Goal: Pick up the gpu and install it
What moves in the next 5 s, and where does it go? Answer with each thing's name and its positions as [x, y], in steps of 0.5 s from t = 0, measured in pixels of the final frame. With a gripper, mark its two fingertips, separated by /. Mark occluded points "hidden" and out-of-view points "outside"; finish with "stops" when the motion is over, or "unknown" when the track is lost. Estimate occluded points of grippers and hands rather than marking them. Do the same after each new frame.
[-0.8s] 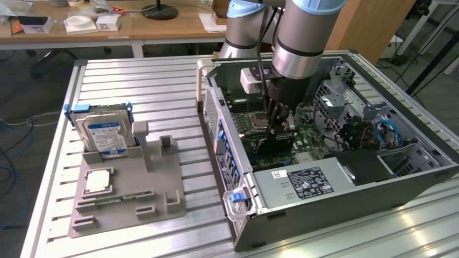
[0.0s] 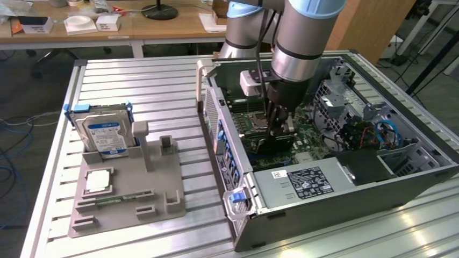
gripper: [270, 138]/[270, 138] [270, 139]/[270, 139] [269, 139]/[269, 139] [270, 136]/[271, 136] [271, 134]/[271, 134] [271, 134]/[271, 134] [271, 134]/[271, 134] [270, 134]/[270, 134] [266, 132]/[266, 132] [257, 132]/[257, 132] [249, 132]/[249, 132]

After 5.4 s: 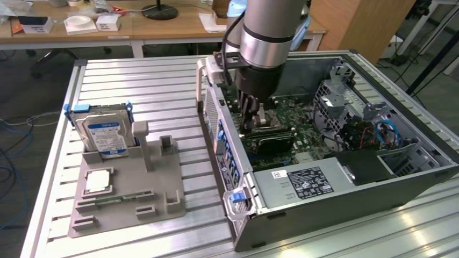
gripper: [245, 132]/[245, 132] [241, 131]/[241, 132] [238, 131]/[238, 131] [236, 131]/[236, 132] [235, 131]/[235, 132] [237, 131]/[238, 131] [238, 129]/[238, 129] [236, 129]/[236, 130] [235, 130]/[235, 131] [235, 133]/[235, 133] [238, 132]/[238, 132]

